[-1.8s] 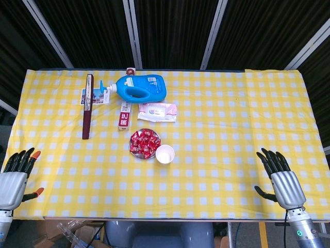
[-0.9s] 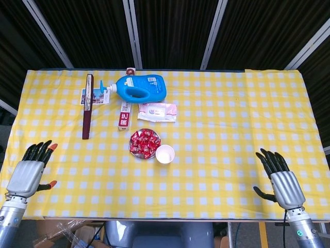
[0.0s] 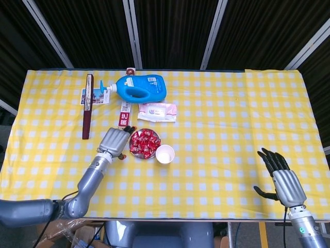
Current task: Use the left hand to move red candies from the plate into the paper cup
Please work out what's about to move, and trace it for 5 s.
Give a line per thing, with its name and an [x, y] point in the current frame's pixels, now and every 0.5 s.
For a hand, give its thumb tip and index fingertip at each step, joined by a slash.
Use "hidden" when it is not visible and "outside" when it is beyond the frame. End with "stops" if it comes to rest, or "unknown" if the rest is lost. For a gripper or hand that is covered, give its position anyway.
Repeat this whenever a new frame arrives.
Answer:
red wrapped candy: [145, 142] [145, 143] [146, 145] [144, 140] [148, 137] [159, 143] [166, 150] [168, 155] [168, 157] stops
red wrapped candy: [136, 141] hidden hidden hidden hidden [124, 150] [124, 150] [124, 150] [124, 150] [124, 150] hidden
left robot hand: [126, 156]/[136, 129] [139, 154]/[145, 133] [143, 151]/[146, 139] [142, 144]/[146, 135] [145, 139]/[150, 131] [156, 145]/[162, 136] [162, 152]/[168, 144] [165, 156]/[171, 148] [165, 156]/[171, 149] [163, 156]/[171, 146] [147, 149]/[155, 129]

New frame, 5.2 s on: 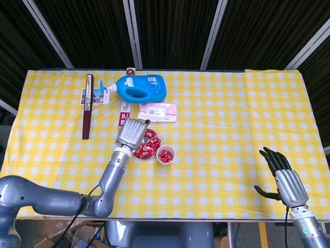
red wrapped candy: [146, 150] [146, 150] [146, 150] [146, 149] [145, 145] [146, 143] [156, 146] [164, 152] [166, 154] stops
left robot hand: [140, 147]/[148, 122] [134, 150]/[141, 129] [141, 154]/[147, 137] [144, 153]/[149, 141] [143, 148]/[147, 140] [144, 147]/[149, 138] [154, 151]/[160, 141] [162, 156]/[169, 144] [160, 156]/[169, 139] [149, 150]/[158, 129] [145, 153]/[152, 134]

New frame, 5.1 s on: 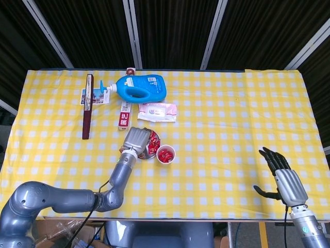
red wrapped candy: [150, 134] [151, 142] [148, 144] [148, 141] [161, 145] [171, 153] [168, 154] stops
left robot hand: [144, 154]/[151, 134] [149, 152]/[154, 140] [147, 148]/[151, 140] [146, 146]/[152, 137] [158, 150]/[164, 139] [169, 158]/[175, 146] [160, 156]/[168, 138] [145, 153]/[152, 130] [125, 156]/[128, 136] [123, 157]/[125, 140] [125, 155]/[127, 144]

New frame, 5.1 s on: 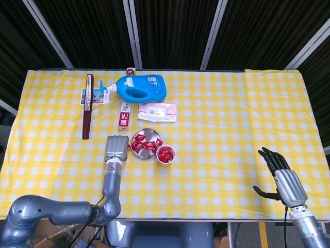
red wrapped candy: [126, 149] [128, 144] [148, 145] [158, 148] [164, 150] stops
left robot hand: [125, 154]/[127, 145] [127, 150]/[129, 141] [145, 150]/[149, 141] [156, 153]/[160, 142] [162, 157]/[167, 143] [155, 155]/[162, 130] [146, 152]/[152, 128] [147, 151]/[151, 133] [153, 151]/[157, 137] [155, 148]/[158, 140] [148, 143]/[152, 135]

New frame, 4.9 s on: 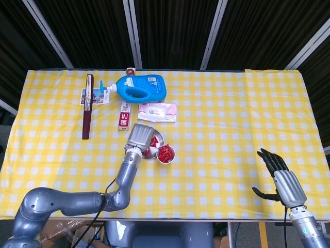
red wrapped candy: [153, 141] [153, 135] [167, 141] [171, 148] [170, 155] [167, 156] stops
red wrapped candy: [147, 151] [150, 151] hidden hidden hidden hidden [150, 151] [150, 151] [149, 150] [148, 144] [157, 144]
left robot hand: [148, 144]/[152, 136] [148, 140]/[152, 132] [161, 146]/[166, 136] [166, 153]/[171, 142] [165, 158]/[171, 147] [163, 152]/[168, 135] [142, 147]/[145, 129] [142, 151]/[145, 136] [145, 152]/[148, 140] [145, 149]/[148, 139] [154, 148]/[158, 138]

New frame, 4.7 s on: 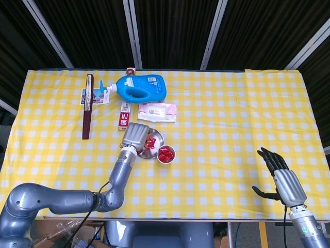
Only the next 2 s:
red wrapped candy: [148, 141] [163, 146] [167, 152] stops
left robot hand: [145, 146]/[148, 136] [161, 150]/[165, 139] [162, 157]/[168, 146] [168, 157]/[174, 139] [144, 146]/[150, 122]

